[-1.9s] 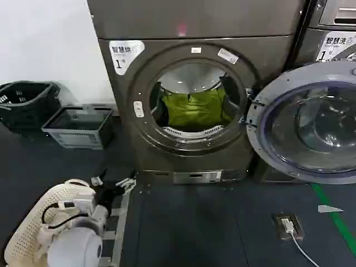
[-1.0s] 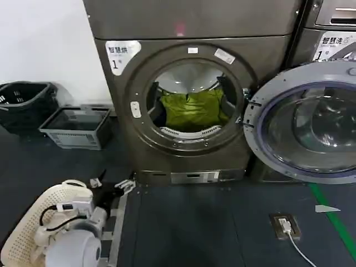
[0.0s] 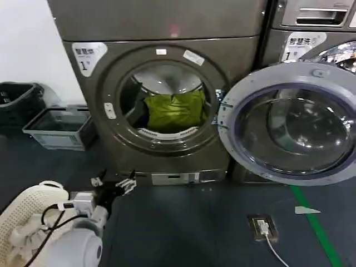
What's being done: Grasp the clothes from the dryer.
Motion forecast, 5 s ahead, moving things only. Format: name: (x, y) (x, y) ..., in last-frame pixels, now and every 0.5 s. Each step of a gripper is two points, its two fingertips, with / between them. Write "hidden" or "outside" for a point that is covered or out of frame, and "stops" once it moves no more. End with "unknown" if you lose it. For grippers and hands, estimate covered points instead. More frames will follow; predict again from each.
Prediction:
green garment: (175, 111) (169, 111) (162, 112) (156, 113) (155, 116) (156, 120) (155, 125) (152, 130) (152, 135) (146, 143) (142, 151)

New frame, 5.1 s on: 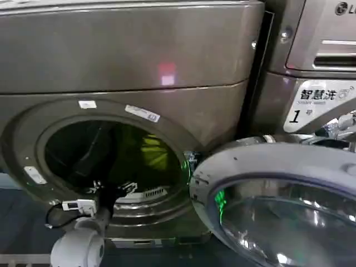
green garment: (141, 152) (139, 161) (139, 163) (139, 163) (139, 163) (139, 163) (139, 163) (140, 165) (141, 167) stops
left gripper: (104, 174)/(134, 175) (104, 174)/(134, 175) (109, 164)/(137, 167) (116, 142)/(141, 148) (115, 133)/(140, 140) (109, 132)/(135, 139) (109, 138)/(135, 145) (111, 149)/(136, 155) (115, 157)/(140, 162) (128, 161)/(140, 164) (134, 160)/(139, 162)

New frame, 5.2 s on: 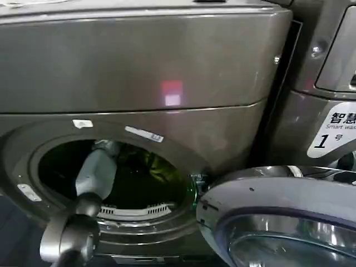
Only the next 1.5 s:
green garment: (144, 167) (139, 164) (137, 160) (137, 159)
left gripper: (133, 159)/(139, 161) (132, 147)/(137, 148) (132, 138)/(137, 140) (132, 137)/(137, 139)

